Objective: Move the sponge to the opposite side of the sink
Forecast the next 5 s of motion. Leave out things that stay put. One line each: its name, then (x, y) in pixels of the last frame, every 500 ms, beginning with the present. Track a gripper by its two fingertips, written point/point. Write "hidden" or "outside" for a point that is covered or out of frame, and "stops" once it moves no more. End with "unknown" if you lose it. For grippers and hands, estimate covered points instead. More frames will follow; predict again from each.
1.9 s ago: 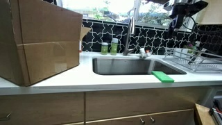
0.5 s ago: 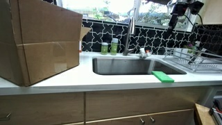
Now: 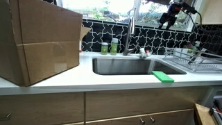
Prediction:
gripper: (166, 31)/(160, 30) (165, 31)/(158, 29) (160, 36)/(151, 34) (153, 41)/(144, 38) (152, 41)/(143, 38) (149, 45)/(142, 41) (148, 48)/(142, 44) (148, 50)/(141, 46) (146, 51)/(140, 48) (144, 51)/(141, 49) (143, 50)/(142, 49)

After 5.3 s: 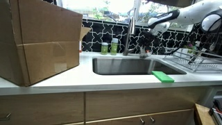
white sponge: (143, 51) (145, 45) (151, 42) (158, 42) (164, 43) (167, 51) (179, 64) (186, 70) (184, 72) (184, 74) (184, 75)
gripper: (143, 49)/(143, 49) (145, 43)/(145, 43) (151, 39)/(150, 38) (162, 39)/(161, 39) (163, 40)/(162, 40) (166, 49)/(165, 49) (177, 62)/(176, 62) (182, 67)/(181, 67) (181, 69)/(180, 69) (180, 71)/(179, 71) (181, 72)/(178, 73)

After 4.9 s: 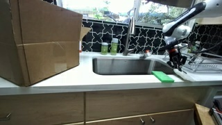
green sponge: (163, 77) (163, 77) (163, 77) (163, 77) (163, 77) (163, 77) (163, 77) (162, 73) (162, 67) (162, 62) (160, 57)
gripper: (181, 72)/(179, 72) (181, 69)/(172, 71) (174, 65)/(162, 67) (168, 69)/(156, 72) (166, 70)/(155, 73) (165, 72)/(155, 75) (162, 74)/(158, 75) (161, 74)/(160, 74) (162, 68)/(161, 68) (166, 54)/(165, 54) (167, 51)/(166, 51)

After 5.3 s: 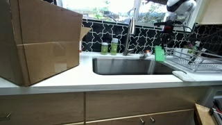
green sponge: (159, 53) (155, 50) (153, 49) (152, 47) (151, 46) (149, 46) (148, 46) (146, 47) (145, 49) (144, 51) (145, 52)
gripper: (163, 49)/(162, 49) (157, 45)/(157, 45) (156, 45)/(156, 45) (155, 42)/(154, 42) (152, 41)/(151, 41) (151, 41)/(151, 41) (149, 41)/(149, 41) (149, 42)/(148, 42) (147, 44)/(146, 44) (146, 46)/(144, 46) (147, 45)/(142, 42)

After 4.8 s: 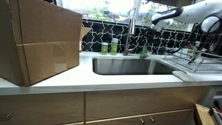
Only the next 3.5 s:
gripper: (146, 46)/(143, 44) (150, 45)/(143, 41) (157, 40)/(149, 37) (168, 35)/(159, 35) (177, 32)/(167, 32) (180, 31)/(170, 30) (180, 31)/(169, 30) (177, 28)/(167, 27)

